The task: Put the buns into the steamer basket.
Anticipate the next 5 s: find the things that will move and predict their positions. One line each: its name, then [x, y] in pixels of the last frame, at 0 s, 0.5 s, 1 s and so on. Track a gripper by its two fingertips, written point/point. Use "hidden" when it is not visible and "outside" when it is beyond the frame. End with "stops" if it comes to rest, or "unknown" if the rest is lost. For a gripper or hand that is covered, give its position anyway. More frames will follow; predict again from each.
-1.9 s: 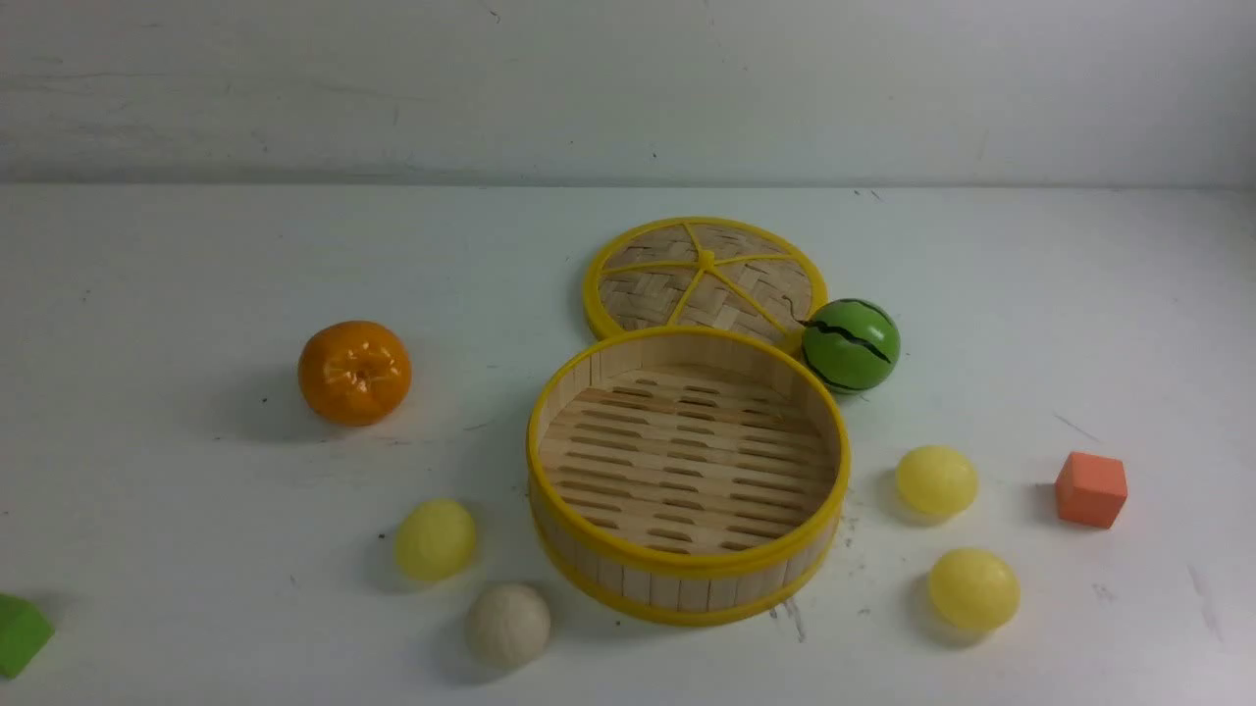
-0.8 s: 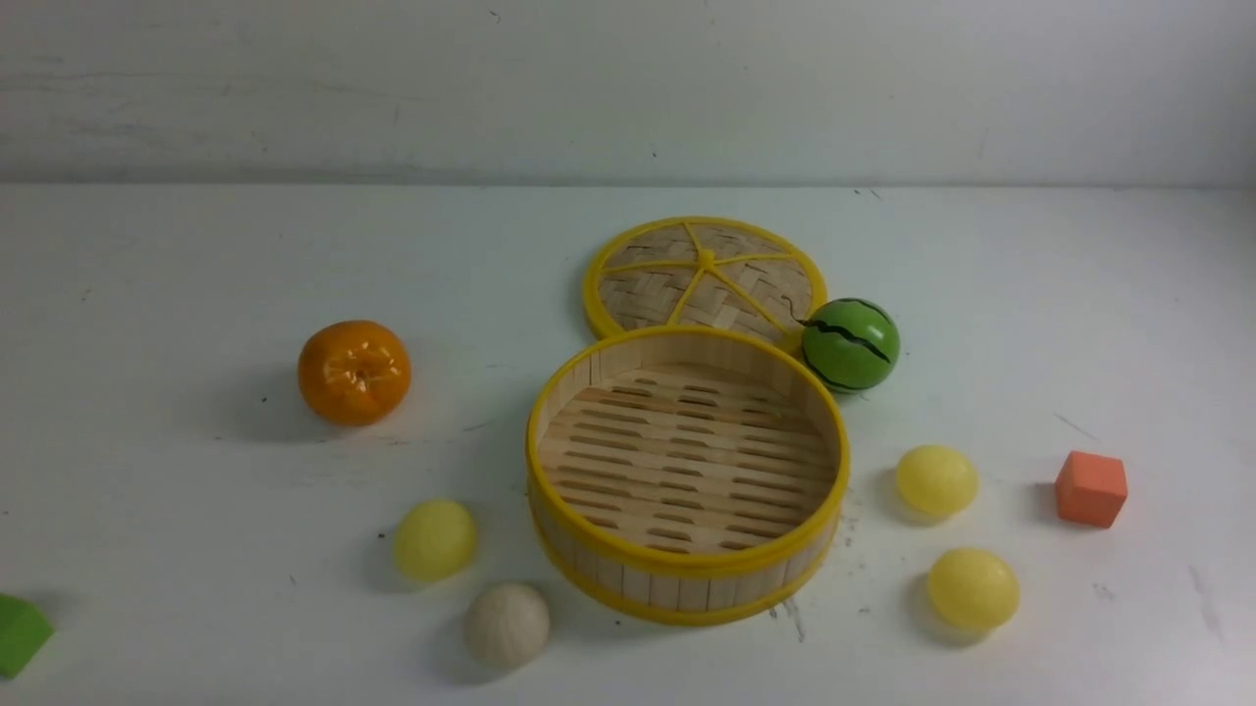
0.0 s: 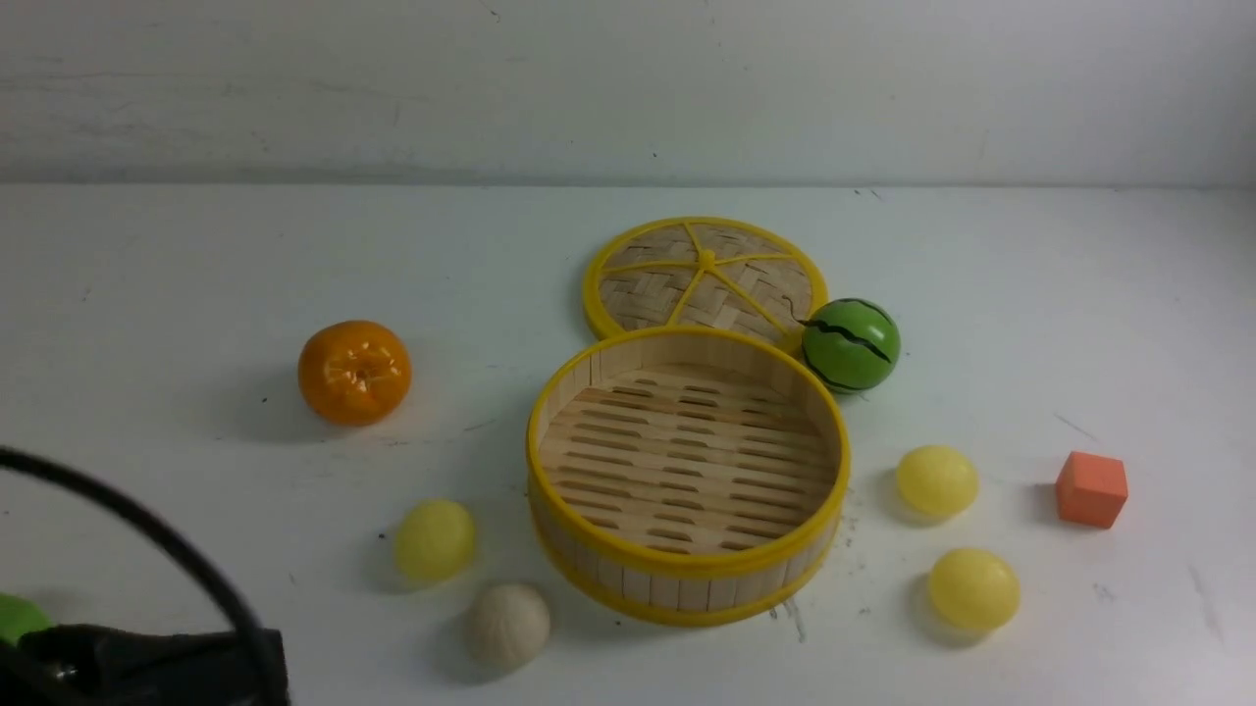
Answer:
yellow bun: [436, 539] [436, 539] [436, 539] [436, 539] [436, 539] [436, 539] [436, 541] [436, 544] [563, 386] [599, 416] [595, 416]
robot's left gripper: [252, 634]/[252, 634] [448, 570]/[449, 570] [455, 502]/[456, 502] [427, 489]/[465, 491] [428, 485]/[464, 488] [448, 484]/[483, 492] [436, 503]/[471, 511] [448, 522]/[466, 526] [577, 357]/[577, 357] [623, 393]/[630, 395] [570, 304]/[636, 314]

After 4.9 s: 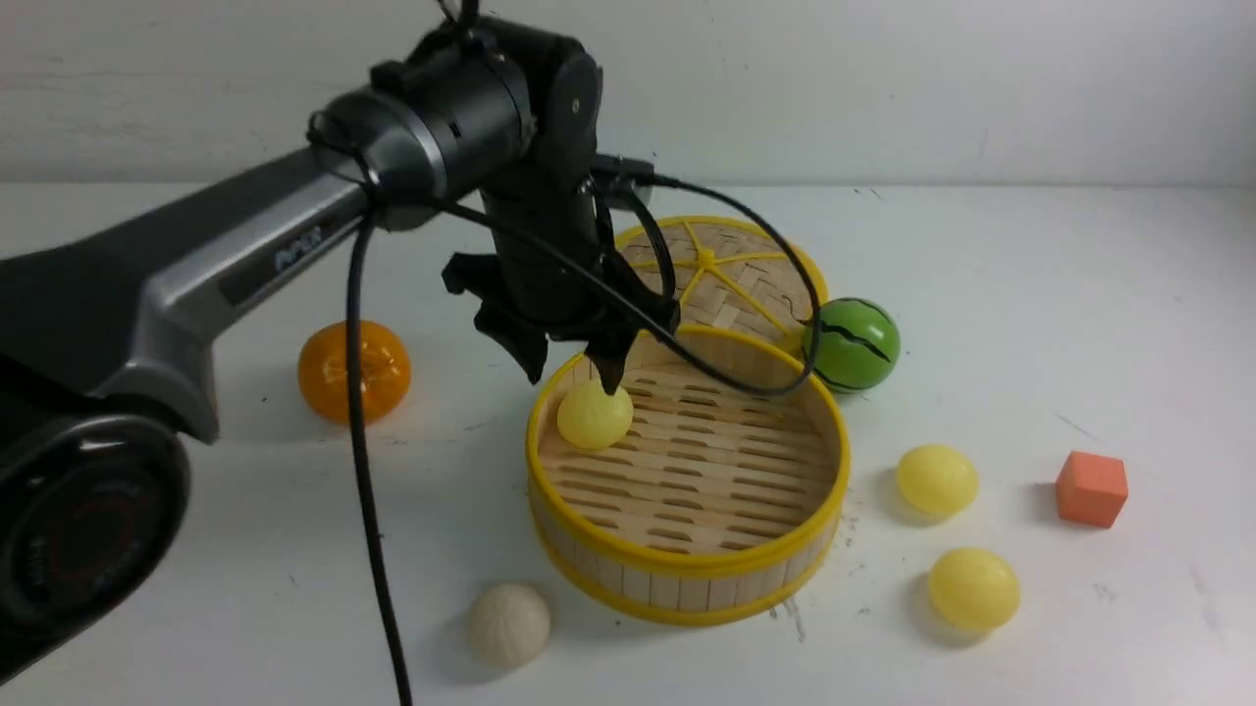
white bun: [508, 624] [508, 624] [508, 624] [507, 627] [509, 582] [544, 533] [600, 504] [634, 486] stops
robot's left gripper: [572, 359]/[640, 373] [478, 572]/[478, 572] [488, 586]/[533, 596] [523, 581]/[561, 592] [521, 611]/[523, 611] [663, 425]/[663, 425] [654, 455]/[688, 468] [643, 292]/[648, 293] [412, 499]/[412, 499] [245, 650]/[245, 650] outside

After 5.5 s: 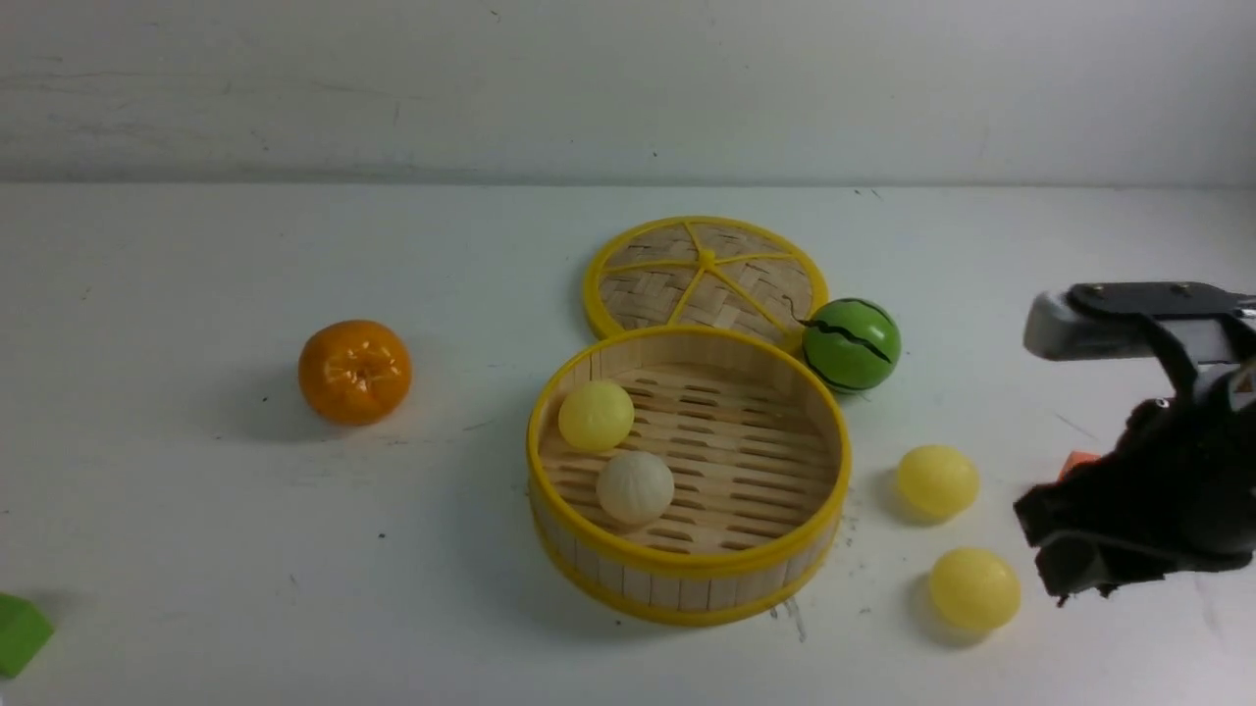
yellow bun: [971, 590] [971, 590] [973, 588] [956, 537] [859, 457] [716, 400] stops
yellow bun: [936, 481] [936, 481] [936, 481] [936, 481] [936, 481] [936, 481] [936, 481] [936, 481] [936, 482] [937, 485] [910, 467]
robot's right gripper: [1044, 577]/[1088, 571] [959, 563]/[1002, 558] [953, 565]/[994, 564] [970, 575]/[977, 575] [843, 385]/[846, 385] [702, 392]/[719, 391] [800, 354]/[870, 339] [953, 439]/[973, 439] [915, 444]/[951, 446] [921, 465]/[947, 466] [940, 455]/[941, 455]

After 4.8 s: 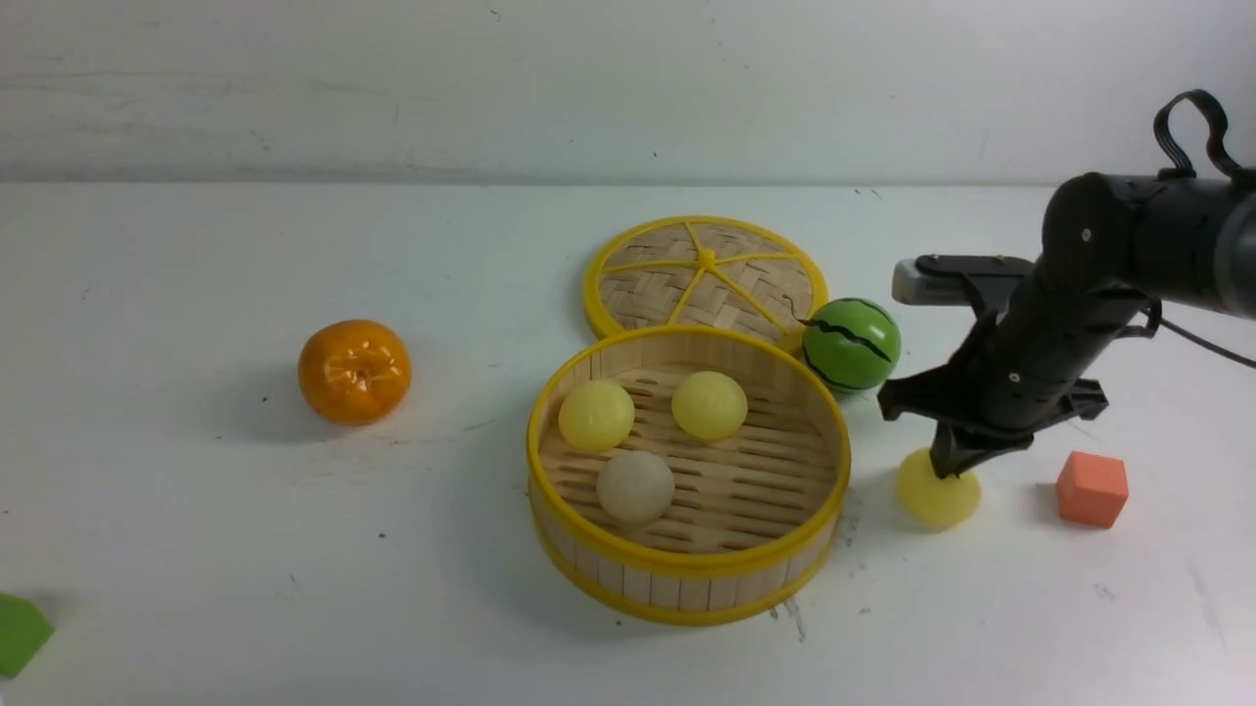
yellow bun: [938, 488] [878, 443] [750, 473] [734, 477] stops
robot's left gripper: outside outside outside outside outside outside outside outside [245, 703]/outside [34, 704]/[34, 704] outside
robot's right gripper: [935, 469]/[937, 469] [928, 410]/[929, 410] [739, 447]/[743, 446] [719, 439]/[788, 434] [1030, 593]/[1031, 593] outside outside outside stops

